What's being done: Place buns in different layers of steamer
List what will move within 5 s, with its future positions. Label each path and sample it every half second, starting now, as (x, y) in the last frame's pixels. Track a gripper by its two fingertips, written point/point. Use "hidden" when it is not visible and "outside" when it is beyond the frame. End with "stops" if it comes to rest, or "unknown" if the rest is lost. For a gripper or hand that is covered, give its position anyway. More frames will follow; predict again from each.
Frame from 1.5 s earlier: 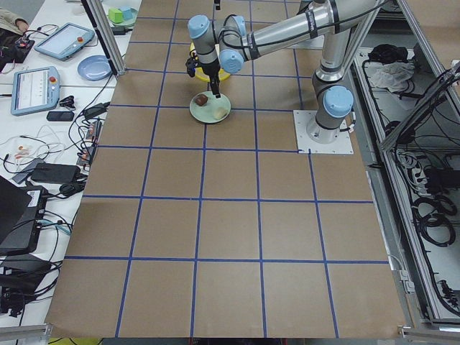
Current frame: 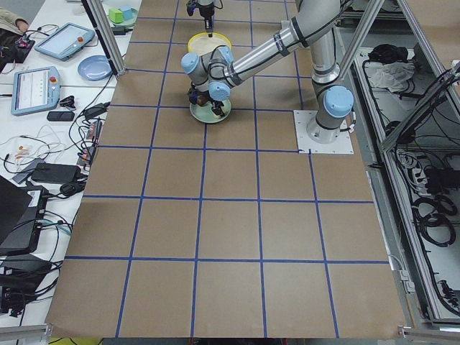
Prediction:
white bun: (220, 113) (212, 108) (207, 97) (208, 72) (208, 57) hidden hidden hidden hidden hidden hidden
yellow steamer layer: (209, 51) (209, 41) (209, 30) (209, 17) (209, 10) (209, 14) (209, 19) (208, 27) (205, 44) (207, 49) (207, 51)
left gripper: (219, 117)/(224, 114) (215, 111)/(215, 107) (211, 98)/(209, 94) (209, 73)/(210, 69) (207, 60)/(209, 57) (203, 68)/(204, 64) (200, 76)/(200, 72) (199, 87)/(199, 82) (206, 105)/(205, 99) stops
right gripper: (210, 37)/(210, 34) (210, 27)/(210, 23) (210, 20)/(210, 17) outside outside outside outside (209, 13)/(209, 9) (208, 30)/(208, 26) (209, 35)/(209, 32) (209, 37)/(209, 33)

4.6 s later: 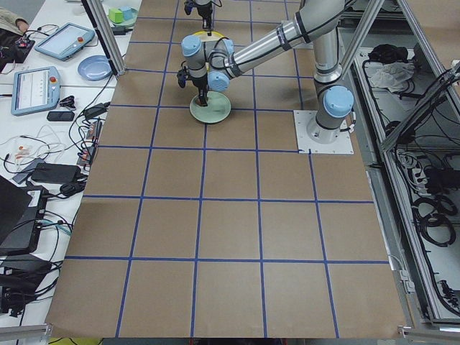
brown bun: (202, 100) (202, 100) (202, 101) (201, 98) (199, 92) (198, 85) (204, 55) (208, 53) (211, 56) (214, 58) (214, 58)
left gripper: (203, 106)/(203, 100) (203, 105)/(203, 100) (202, 105)/(202, 99) (201, 101)/(201, 96) (199, 94)/(199, 89) (198, 86)/(198, 82) (206, 57)/(206, 52) (209, 54)/(209, 50) (210, 57)/(211, 52) stops

